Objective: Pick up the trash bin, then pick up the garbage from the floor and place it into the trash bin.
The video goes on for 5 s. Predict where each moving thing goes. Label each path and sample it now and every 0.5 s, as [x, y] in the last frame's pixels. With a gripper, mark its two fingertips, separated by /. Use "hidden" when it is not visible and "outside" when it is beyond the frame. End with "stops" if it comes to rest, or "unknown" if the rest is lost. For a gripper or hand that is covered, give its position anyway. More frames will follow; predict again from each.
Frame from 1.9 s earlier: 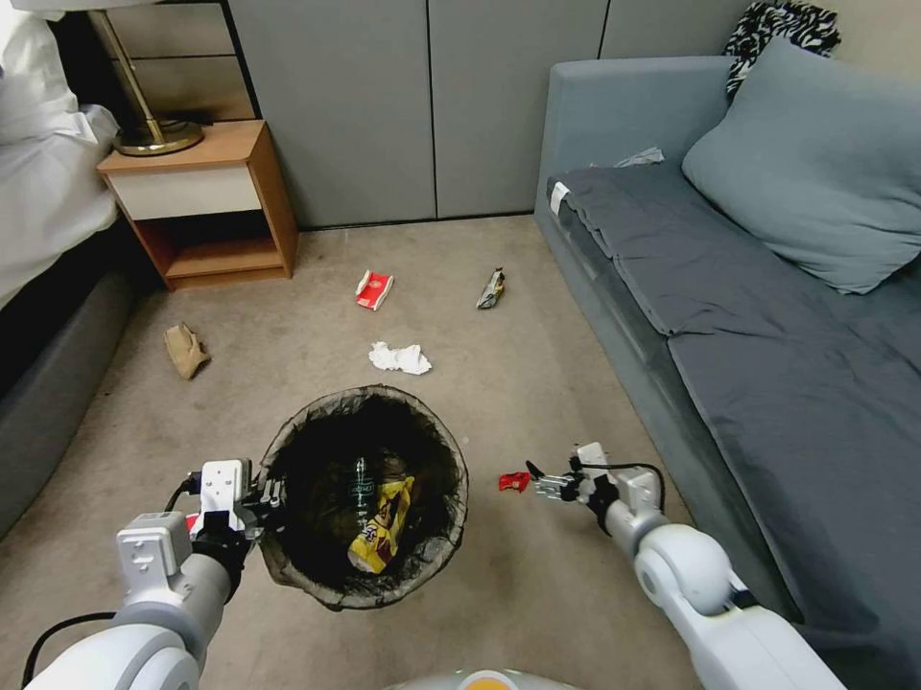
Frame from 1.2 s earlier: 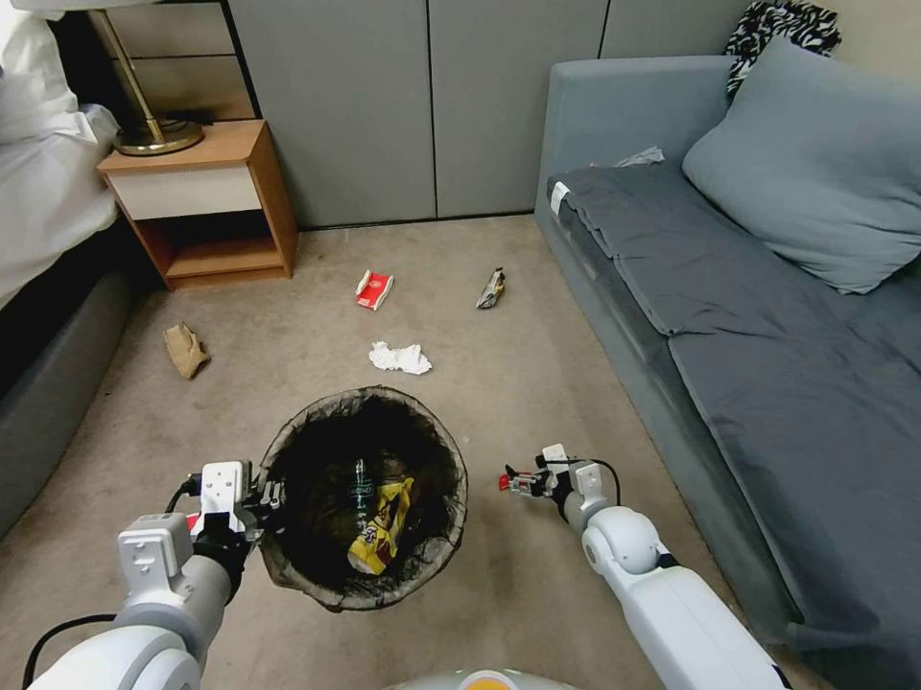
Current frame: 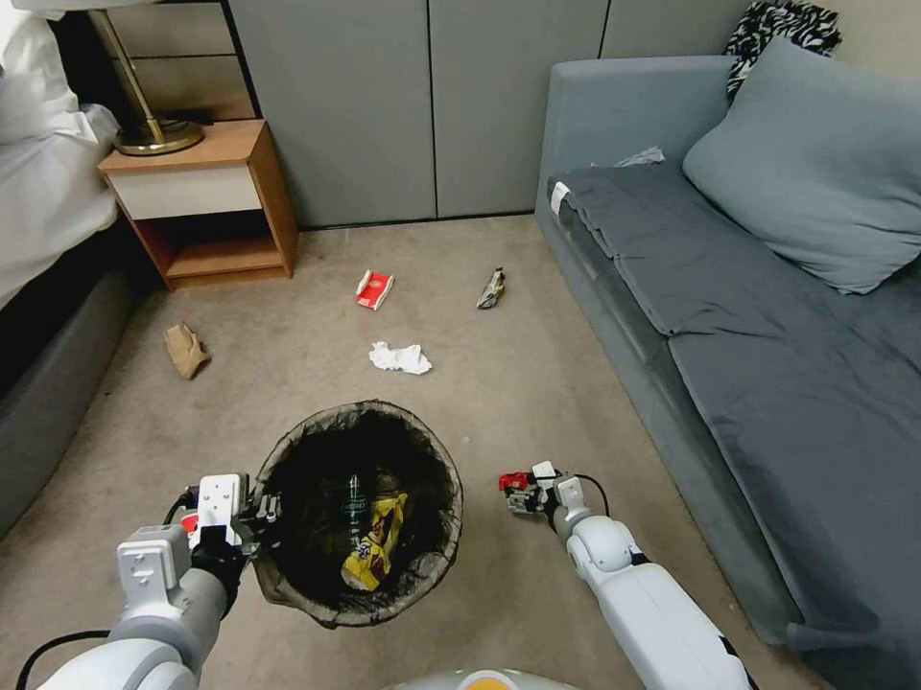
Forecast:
small red wrapper: [514, 482] [514, 482] [507, 480] [507, 472] [507, 465] [508, 459] [511, 447] [506, 411] [487, 353] [453, 313] [364, 400]
robot's right gripper: [547, 470]/[506, 486] [542, 468]/[502, 484] [531, 462]/[492, 479] [529, 464]/[489, 481] [518, 467]/[496, 476] [509, 469]/[509, 470] [511, 468]/[510, 468] [512, 428]/[511, 428] [503, 357]/[503, 357] [449, 335]/[449, 335] [356, 442]/[355, 443]

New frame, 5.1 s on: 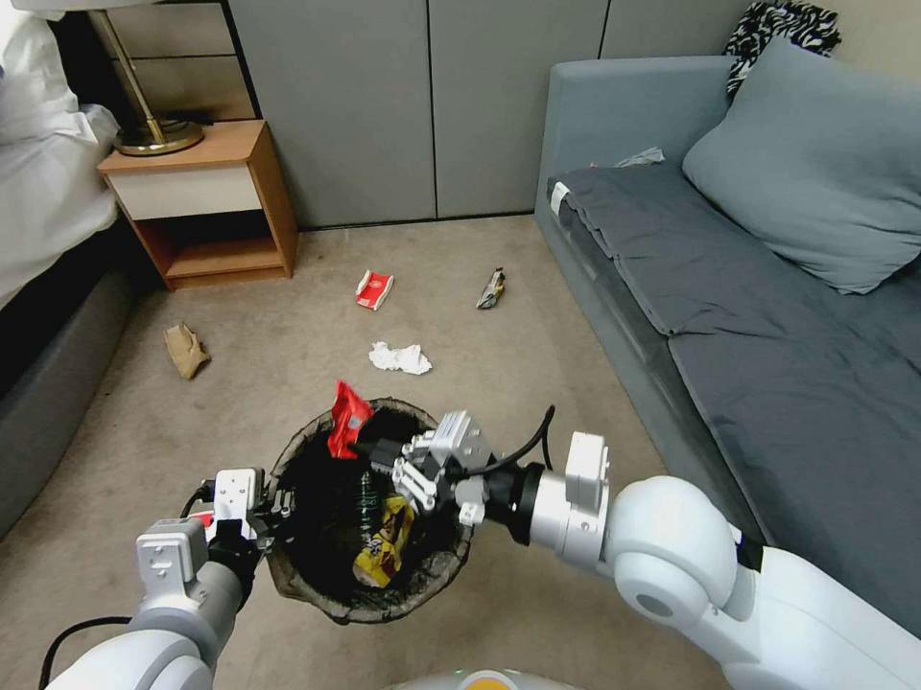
trash bin with black liner: [371, 510] [373, 507] [374, 507] [376, 506] [377, 503] [378, 489] [388, 488] [386, 488] [378, 488] [372, 491] [368, 496]
small red wrapper: [347, 420] [341, 487] [361, 540] [347, 551] [347, 546] [350, 528] [359, 524] [354, 522] [341, 520] [333, 522] [328, 528]
crumpled white tissue: [400, 358] [400, 358] [400, 358] [400, 358] [400, 358] [400, 358] [422, 356] [441, 354] [459, 353] [467, 360] [467, 374]
robot's left gripper: [291, 470]/[292, 470] [292, 469]/[293, 469] [292, 468]/[293, 468] [293, 468]/[294, 468] [296, 463]/[297, 463] [297, 450]/[298, 450] [306, 443]/[306, 443] [309, 445]/[310, 445] [306, 446]/[306, 446] [289, 452]/[289, 452] [288, 454]/[288, 454]
robot's right gripper: [353, 455]/[353, 455] [366, 471]/[358, 485] [389, 444]/[353, 500] [455, 340]/[390, 396] [608, 295]/[535, 317] [687, 368]/[609, 374] [707, 391]/[627, 392] [712, 395]/[633, 395] [714, 398]/[635, 396] stops

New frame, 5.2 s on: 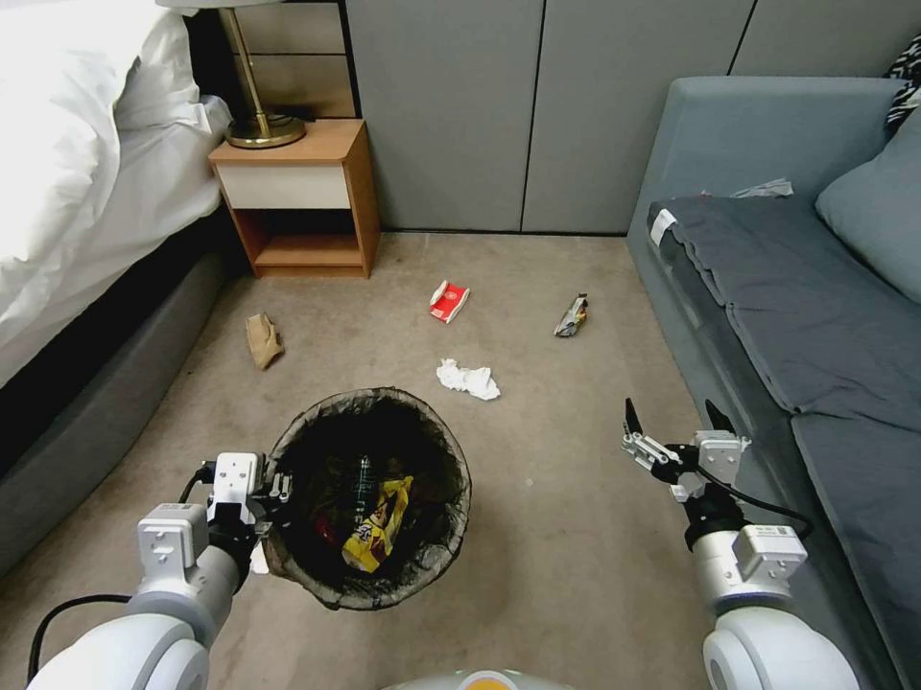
trash bin with black liner: [367, 497] [368, 496] [369, 497] [370, 498] [366, 501] [355, 505] [331, 506] [322, 496] stops
small red wrapper: [327, 530] [328, 530] [331, 530] [332, 531] [330, 536] [320, 544] [296, 548] [289, 539] [288, 540] stops
crumpled white tissue: [468, 380] [468, 404] [468, 428] [469, 454] [469, 471] stops
robot's left gripper: [288, 453]/[289, 453] [289, 452]/[290, 452] [291, 453]/[291, 453] [291, 453]/[292, 453] [291, 458]/[292, 458] [272, 466]/[273, 466] [248, 469]/[249, 468] [239, 461]/[240, 460] stops
robot's right gripper: [707, 403]/[629, 402] [705, 405]/[628, 404] [704, 405]/[627, 404] [700, 406]/[624, 405] [685, 404]/[611, 405] [597, 404]/[538, 419] [558, 450]/[514, 483] [541, 465]/[502, 501] [502, 460]/[465, 494] [490, 462]/[454, 493] [499, 463]/[463, 490]

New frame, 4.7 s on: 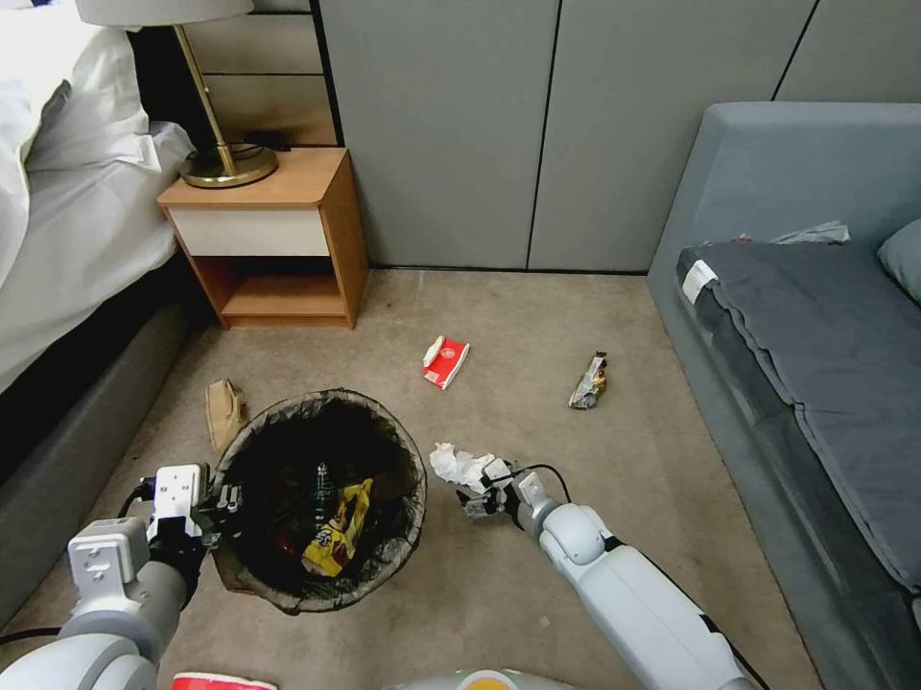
trash bin with black liner: [319, 500] [322, 503] [322, 505] [322, 505] [325, 504] [327, 503] [330, 504] [337, 506] [346, 510] stops
small red wrapper: [288, 545] [289, 548] [289, 549] [289, 549] [291, 547] [292, 545] [295, 544] [299, 543] [308, 546] stops
crumpled white tissue: [469, 471] [469, 471] [469, 471] [466, 468] [466, 463] [467, 459] [476, 419] [489, 354] [420, 336] [349, 392] [336, 438]
robot's left gripper: [236, 465]/[237, 465] [238, 467]/[238, 467] [239, 468]/[240, 468] [239, 468]/[240, 468] [243, 467]/[243, 467] [244, 465]/[245, 465] [247, 465]/[248, 465] [256, 466]/[257, 466] [269, 466]/[269, 466] stops
robot's right gripper: [494, 463]/[458, 492] [503, 461]/[466, 489] [507, 458]/[471, 484] [499, 458]/[464, 485] [487, 463]/[469, 477] [478, 467]/[478, 468] [488, 431]/[488, 431] [508, 349]/[508, 350] [453, 322]/[453, 322] [366, 393]/[366, 394] [361, 437]/[361, 437]

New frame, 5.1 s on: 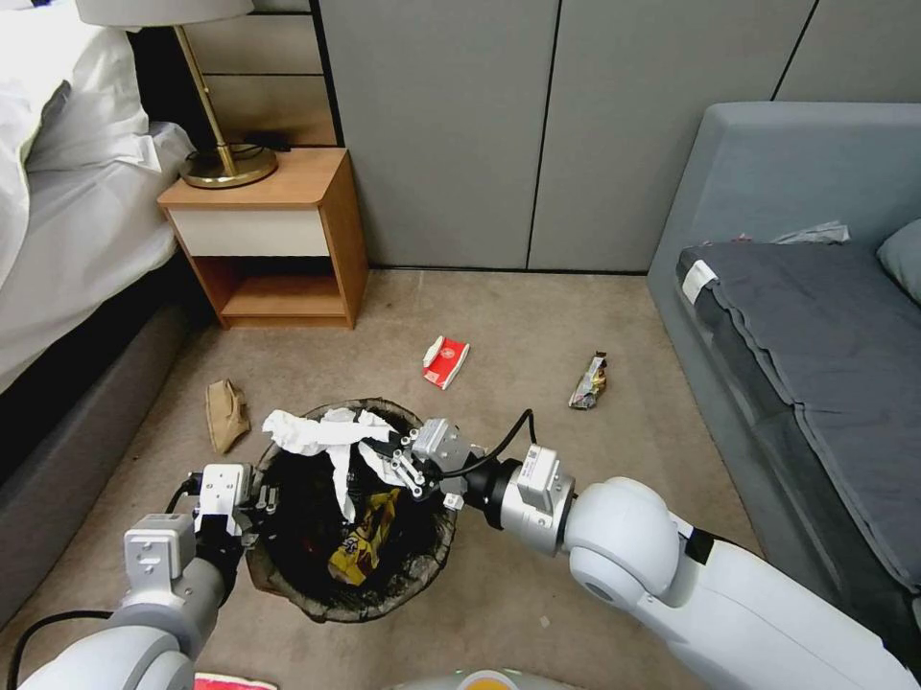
crumpled white tissue: [337, 446] [337, 463] [336, 475] [348, 469] [355, 457] [362, 482] [366, 545] [367, 543] [367, 540] stops
robot's right gripper: [364, 436]/[364, 436] [372, 428]/[351, 460] [392, 407]/[345, 478] [408, 396]/[357, 468] [418, 386]/[366, 453] [428, 420]/[369, 473] [434, 437]/[371, 474] [428, 380]/[364, 425] [474, 322]/[405, 373] [623, 307]/[550, 330] [716, 379]/[632, 385]

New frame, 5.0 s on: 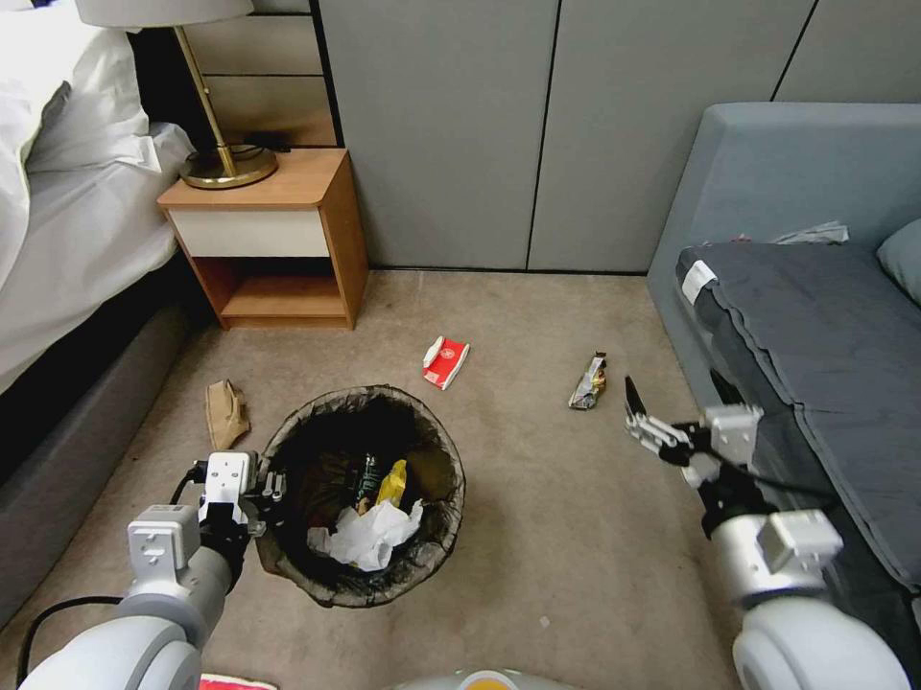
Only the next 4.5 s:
trash bin with black liner: [361, 496] [360, 492] [361, 492] [362, 492] [363, 490] [361, 492] [360, 494] [357, 497] [348, 499] [343, 499]
robot's left gripper: [280, 449]/[281, 449] [282, 443]/[282, 443] [283, 443]/[284, 443] [285, 443]/[285, 443] [285, 442]/[286, 442] [285, 442]/[286, 442] [285, 444]/[286, 444] [276, 447]/[277, 447] [267, 454]/[268, 454] [262, 454]/[263, 454]
robot's right gripper: [716, 379]/[632, 385] [732, 407]/[645, 408] [743, 408]/[655, 408] [740, 409]/[652, 409] [735, 409]/[649, 410] [729, 410]/[644, 412] [716, 418]/[634, 419] [669, 448]/[606, 440] [658, 488]/[604, 473] [643, 488]/[592, 474]

